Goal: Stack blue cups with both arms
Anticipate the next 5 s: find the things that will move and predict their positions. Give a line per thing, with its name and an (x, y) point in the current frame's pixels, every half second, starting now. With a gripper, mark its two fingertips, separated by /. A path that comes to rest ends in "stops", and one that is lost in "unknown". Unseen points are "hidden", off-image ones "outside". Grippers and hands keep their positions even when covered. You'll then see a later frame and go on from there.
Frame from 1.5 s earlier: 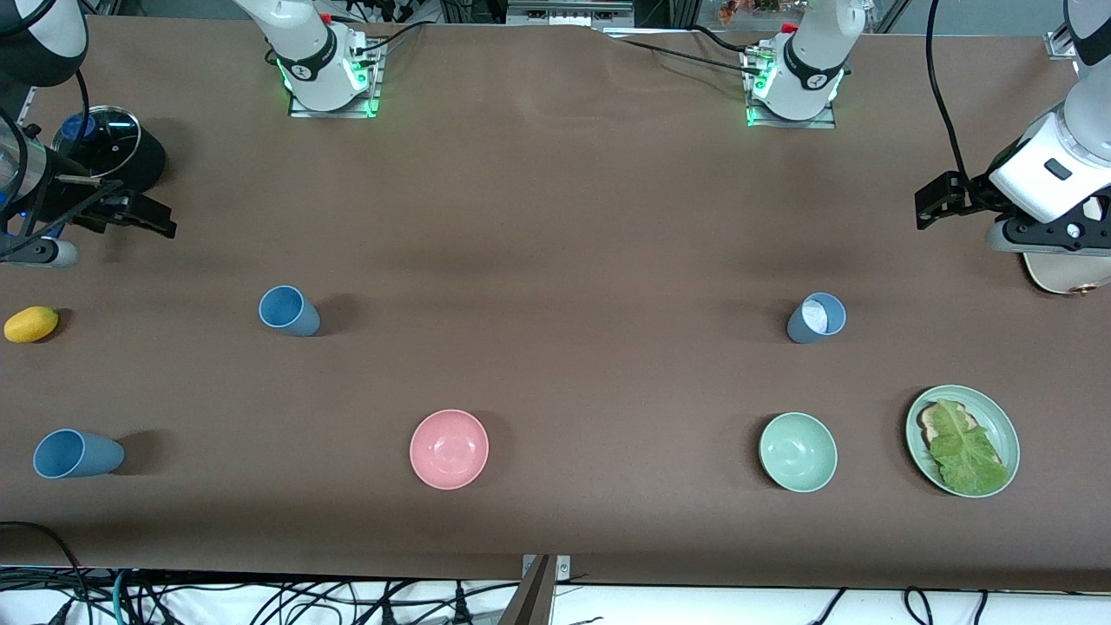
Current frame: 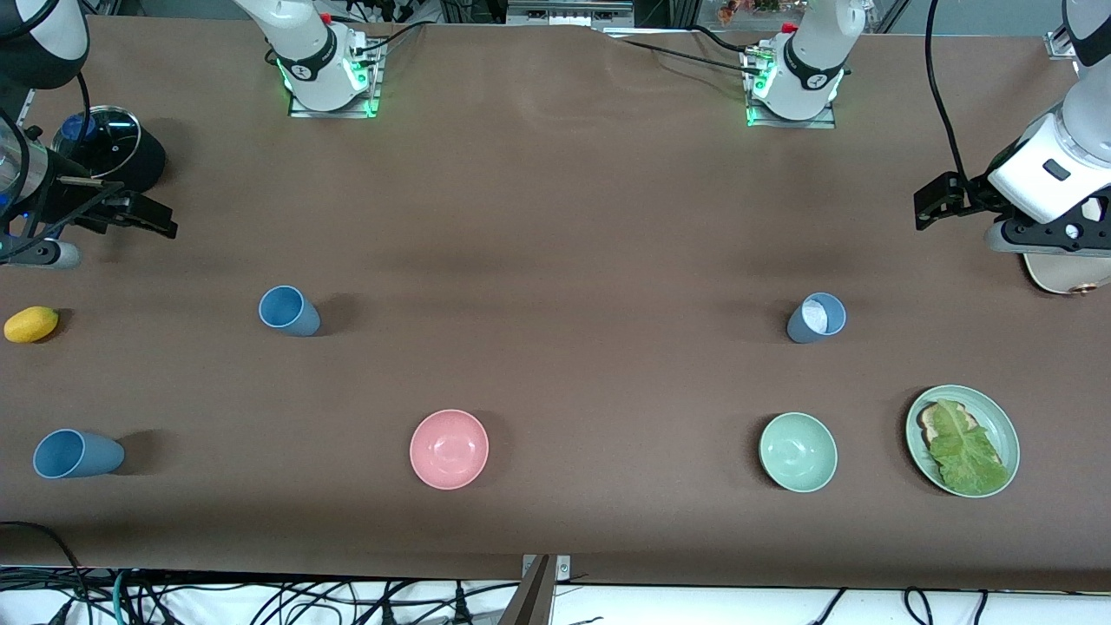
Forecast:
robot's left gripper: (921, 222)/(993, 226) (922, 222)/(993, 226) (922, 222)/(994, 226) (921, 222)/(993, 226) (921, 222)/(993, 226) (923, 223)/(995, 227) (923, 223)/(995, 227) (919, 228)/(988, 231) (898, 291)/(957, 295) (837, 300)/(886, 304) (826, 314)/(849, 315)
robot's right gripper: (107, 228)/(171, 232) (107, 228)/(171, 232) (107, 228)/(171, 233) (107, 228)/(171, 233) (109, 229)/(172, 234) (109, 229)/(172, 234) (113, 232)/(176, 236) (130, 238)/(191, 242) (199, 283)/(249, 287) (220, 296)/(267, 299) (223, 303)/(270, 306)

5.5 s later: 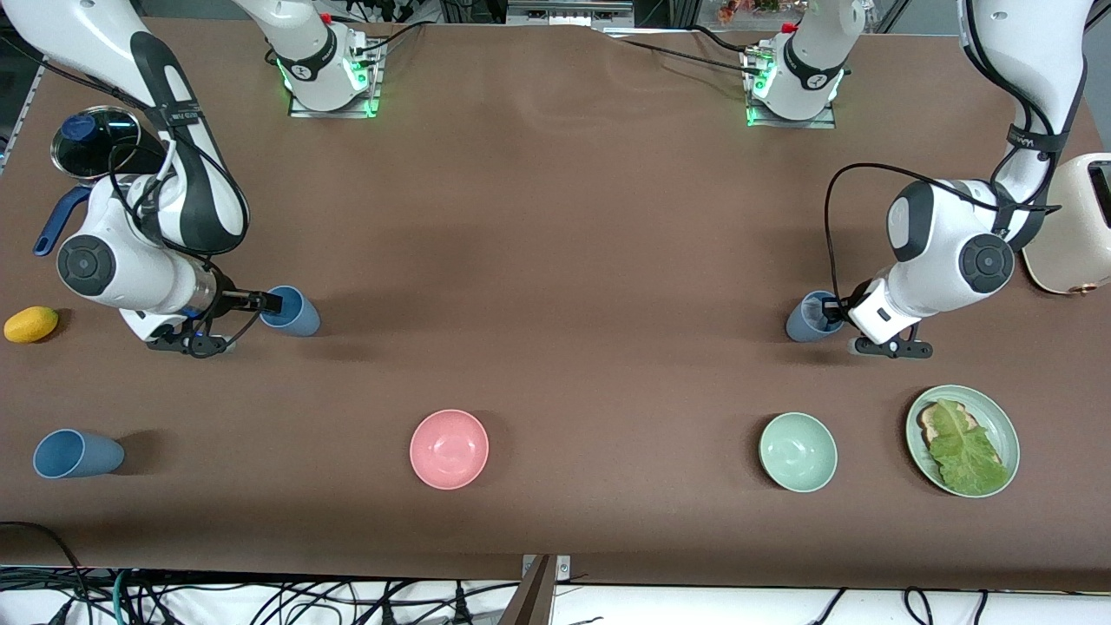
blue cup: (288, 311) (288, 311) (291, 314) (314, 322) (370, 317) (417, 301) (519, 279) (595, 276) (608, 276) stops
blue cup with pale interior: (814, 316) (725, 303) (649, 287) (620, 287) (608, 288) stops
robot's left gripper: (831, 318)/(833, 318) (747, 308)/(750, 308) (655, 274)/(658, 274) (635, 284)/(638, 283) (619, 283)/(631, 281) (630, 281)/(679, 272) (718, 293)/(777, 286) (789, 259)/(855, 257) (855, 241)/(923, 244) (869, 224)/(934, 230) (868, 223)/(933, 229)
robot's right gripper: (229, 305)/(275, 308) (249, 308)/(270, 309) (268, 309)/(270, 309) (279, 324)/(281, 324) (351, 312)/(354, 312) (389, 295)/(392, 295) (501, 258)/(504, 259) (574, 267)/(576, 268) (589, 258)/(591, 259) stops

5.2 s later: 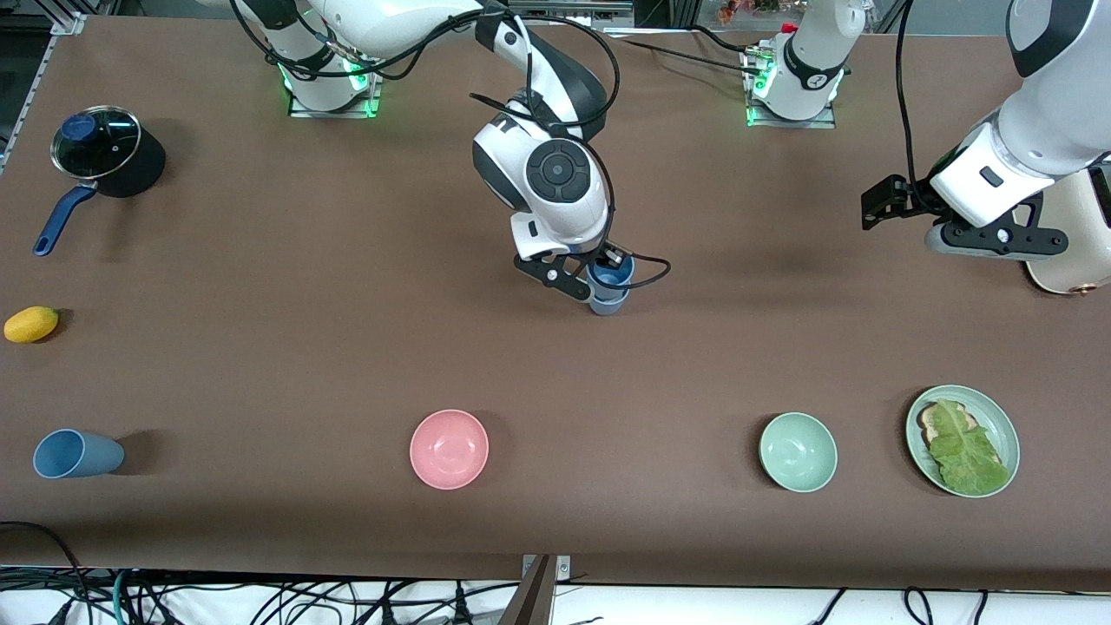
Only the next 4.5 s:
robot's right gripper: (590, 259)/(592, 260) (582, 256)/(600, 266) (558, 255)/(602, 279) (474, 274)/(524, 293) (380, 300)/(432, 318) (254, 295)/(309, 304) (141, 216)/(206, 219) (86, 195)/(152, 200) stops

